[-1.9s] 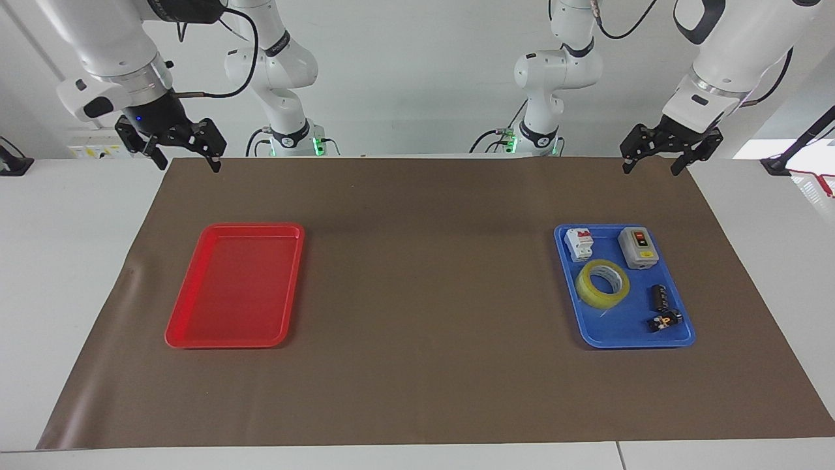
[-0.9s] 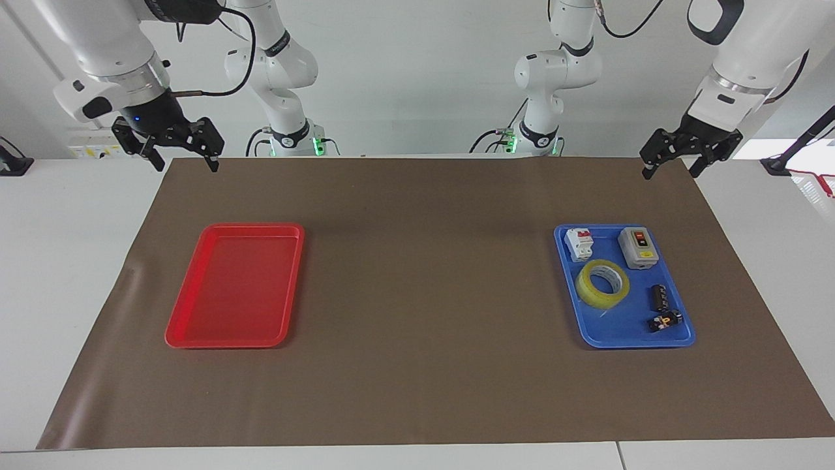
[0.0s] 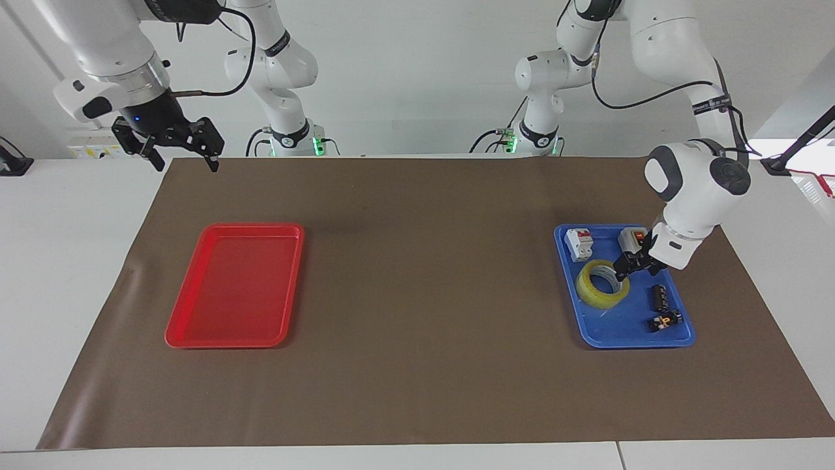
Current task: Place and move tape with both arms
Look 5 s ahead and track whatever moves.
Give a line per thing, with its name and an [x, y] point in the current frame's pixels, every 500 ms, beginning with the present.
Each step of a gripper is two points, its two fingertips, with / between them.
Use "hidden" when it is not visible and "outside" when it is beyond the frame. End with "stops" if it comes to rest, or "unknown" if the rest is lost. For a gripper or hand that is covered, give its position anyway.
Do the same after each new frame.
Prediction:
yellow tape roll: [603, 283] [603, 283] [601, 280] [567, 264] [457, 271] [422, 279] stops
robot's left gripper: [622, 278]/[653, 272] [609, 282]/[629, 278] [618, 280]/[625, 279] [588, 257]/[596, 254] [458, 259]/[466, 256] [434, 276]/[441, 273] [443, 278]/[465, 267] [547, 243]/[583, 228] [626, 186]/[667, 181] [617, 174]/[658, 172] [612, 177]/[653, 175]
robot's right gripper: [163, 167]/[213, 168] [163, 167]/[213, 168] [163, 167]/[214, 168] [163, 167]/[214, 168] [163, 167]/[214, 168] [163, 167]/[214, 168] [163, 167]/[214, 168] [164, 167]/[215, 168] [243, 191]/[292, 186] [350, 246]/[392, 241] [394, 279]/[431, 275]

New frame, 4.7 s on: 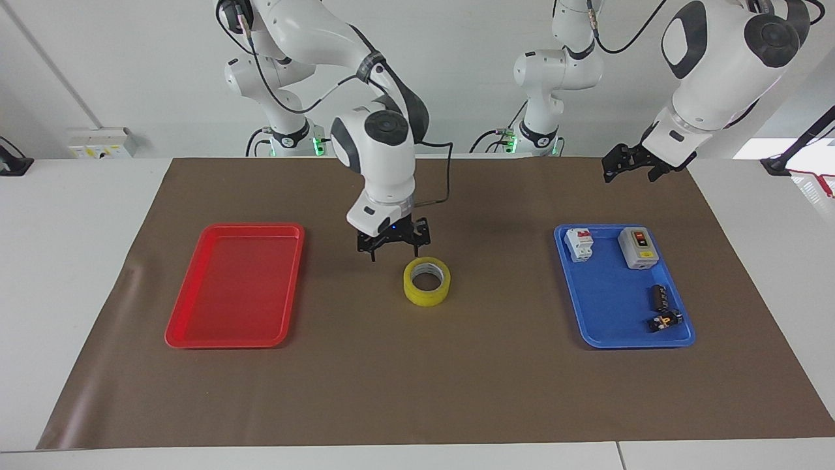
yellow tape roll: [427, 281] [427, 281] [427, 281] [427, 281] [419, 277] [360, 277] [283, 274] [236, 270] [241, 269] stops
robot's right gripper: [373, 258]/[412, 254] [393, 288]/[429, 282] [389, 292]/[423, 283] [392, 294]/[418, 287] [397, 290]/[405, 288] [329, 287]/[339, 286] [222, 288]/[232, 286] [215, 282]/[224, 280] [222, 282]/[230, 279] [203, 286]/[237, 276] [177, 234]/[223, 233]

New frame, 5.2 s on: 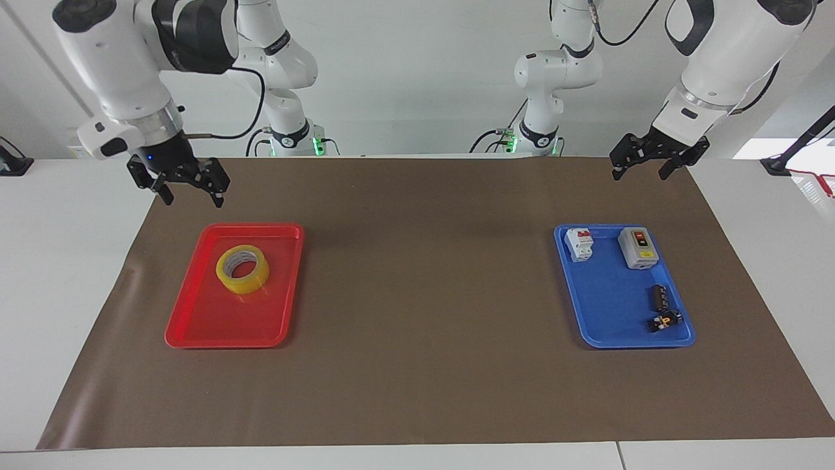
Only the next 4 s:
robot's right gripper: [171, 203]/[218, 206] [152, 148]/[201, 154] [167, 151]/[216, 155] [176, 150]/[225, 154] stops

